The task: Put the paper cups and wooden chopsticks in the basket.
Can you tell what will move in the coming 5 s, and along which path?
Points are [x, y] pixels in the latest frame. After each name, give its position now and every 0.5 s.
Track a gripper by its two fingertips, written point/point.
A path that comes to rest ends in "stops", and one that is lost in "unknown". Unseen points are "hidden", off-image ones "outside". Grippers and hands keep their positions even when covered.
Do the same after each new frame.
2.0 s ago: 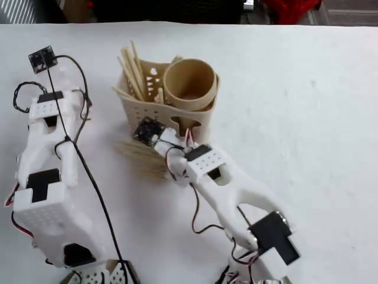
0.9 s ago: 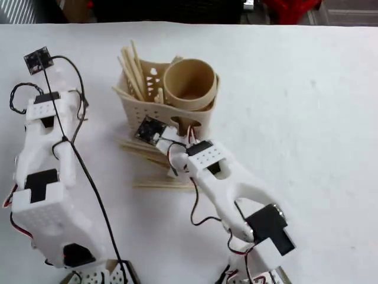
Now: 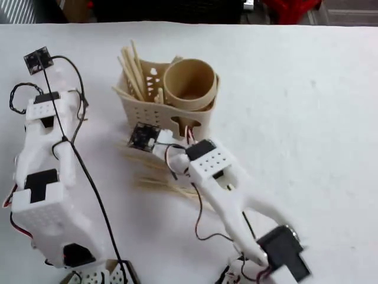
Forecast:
wooden chopstick: [184, 193] [182, 217] hidden hidden hidden hidden [111, 69] hidden hidden hidden [145, 100]
right gripper: [172, 174]/[175, 170] [165, 201]/[167, 196] [164, 215]/[165, 211] [166, 208]/[167, 203] [167, 200]/[169, 195] [164, 172]/[167, 167] [103, 64]/[107, 60] [83, 44]/[93, 34] [108, 94]/[116, 82] [140, 157]/[145, 144] [166, 206]/[169, 193]

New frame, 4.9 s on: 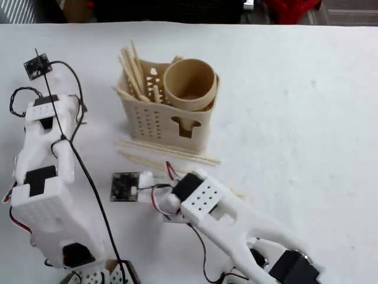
wooden chopstick: [188, 191] [188, 192] [188, 194] [188, 196] [188, 194] [187, 192] [184, 179] [167, 130] [131, 51] [119, 43] hidden
right gripper: [166, 206]/[168, 193] [168, 202]/[170, 189] [169, 197]/[173, 185] [171, 193]/[175, 180] [170, 194]/[174, 182] [170, 192]/[173, 184] [172, 178]/[174, 173] [155, 124]/[159, 120] [112, 32]/[117, 27] [105, 37]/[113, 30] [129, 99]/[139, 87]

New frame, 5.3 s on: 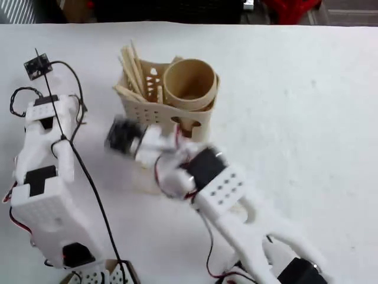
wooden chopstick: [189, 201] hidden hidden [189, 199] [189, 198] [179, 153] [142, 54] hidden [144, 93] [144, 96] [144, 97]
right gripper: [157, 174]/[163, 161] [168, 204]/[172, 191] [169, 209]/[173, 196] [172, 201]/[174, 192] [174, 196]/[175, 192] [168, 149]/[171, 144] [121, 28]/[128, 23] [108, 27]/[122, 19] [144, 101]/[157, 90] [158, 174]/[164, 161] [169, 175]/[176, 164]

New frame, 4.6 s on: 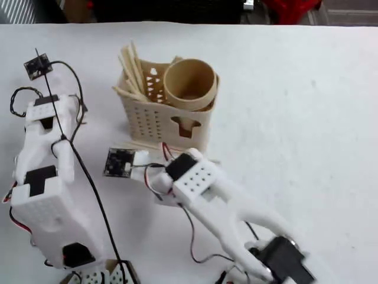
beige perforated basket: [168, 106] [168, 106] [170, 100] [169, 102] [169, 106] [169, 106] [167, 106] [163, 108] [157, 111] [153, 112] [153, 109]
stack of brown paper cups: [190, 85] [190, 85] [193, 73] [192, 77] [191, 84] [191, 84] [189, 85] [184, 88] [176, 94] [171, 96] [171, 92]
wooden chopstick: [145, 100] [145, 100] [148, 87] [147, 91] [146, 99] [146, 99] [144, 100] [140, 100] [133, 101] [129, 100] [128, 99]
wooden chopstick: [144, 101] [144, 101] [146, 88] [145, 93] [144, 101] [144, 101] [142, 101] [138, 101] [131, 102] [127, 101] [127, 99]
wooden chopstick: [144, 97] [144, 97] [146, 82] [145, 86] [145, 94] [145, 94] [143, 94] [140, 95] [134, 95] [131, 94] [130, 93]
wooden chopstick: [169, 153] [169, 153] [169, 153] [169, 153] [169, 153] [169, 153] [167, 154] [166, 157] [164, 162] [164, 165] [164, 165]
wooden chopstick: hidden [191, 181] [191, 181] [191, 181] [191, 181] [191, 181] [191, 181] [190, 183] [190, 187] stops
left gripper: [63, 116]/[72, 114] [63, 116]/[72, 114] [63, 116]/[72, 114] [63, 116]/[72, 114] [63, 116]/[72, 114] [63, 116]/[72, 114] [63, 116]/[72, 114] [63, 116]/[72, 114] [63, 116]/[72, 114] [65, 115]/[74, 113] [70, 112]/[80, 112]
right gripper: [161, 189]/[165, 176] [171, 172]/[178, 162] [192, 164]/[203, 156] [215, 166]/[227, 162] [237, 162]/[250, 163] [228, 152]/[240, 154] [215, 154]/[227, 152] [212, 159]/[225, 156] [216, 162]/[229, 158] [215, 154]/[228, 150] [208, 129]/[222, 126]

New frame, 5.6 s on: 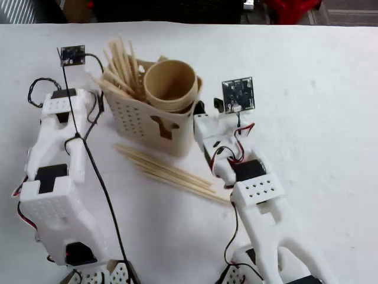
beige perforated basket: [152, 106] [152, 106] [153, 105] [155, 103] [159, 99] stops
stack of brown paper cups: [171, 87] [171, 87] [172, 86] [175, 83] [181, 76] stops
wooden chopstick: [128, 96] [128, 96] [129, 96] [131, 95] [136, 94] stops
wooden chopstick: [126, 97] [126, 97] [127, 97] [129, 96] [134, 95] stops
wooden chopstick: [130, 91] [130, 91] [131, 91] [133, 90] [137, 89] stops
right gripper: [200, 101]/[216, 99] [193, 133]/[208, 127] [181, 143]/[196, 135] [166, 134]/[179, 123] [182, 131]/[196, 123] [201, 145]/[215, 137] [194, 175]/[204, 165] [170, 199]/[174, 187] [171, 192]/[176, 180] [171, 185]/[177, 174] [169, 181]/[174, 172]

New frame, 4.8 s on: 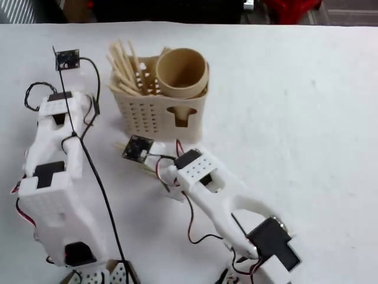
wooden chopstick: [167, 172] [167, 172] [168, 166] [155, 111] [121, 50] hidden hidden [139, 96] stops
right gripper: [169, 183]/[175, 172] [169, 177]/[172, 172] [171, 173]/[174, 168] [149, 110]/[154, 105] [106, 37]/[112, 33] [102, 25]/[114, 17] [136, 107]/[146, 96] [169, 189]/[174, 177] [169, 189]/[173, 179] [172, 185]/[176, 177] [180, 180]/[185, 172]

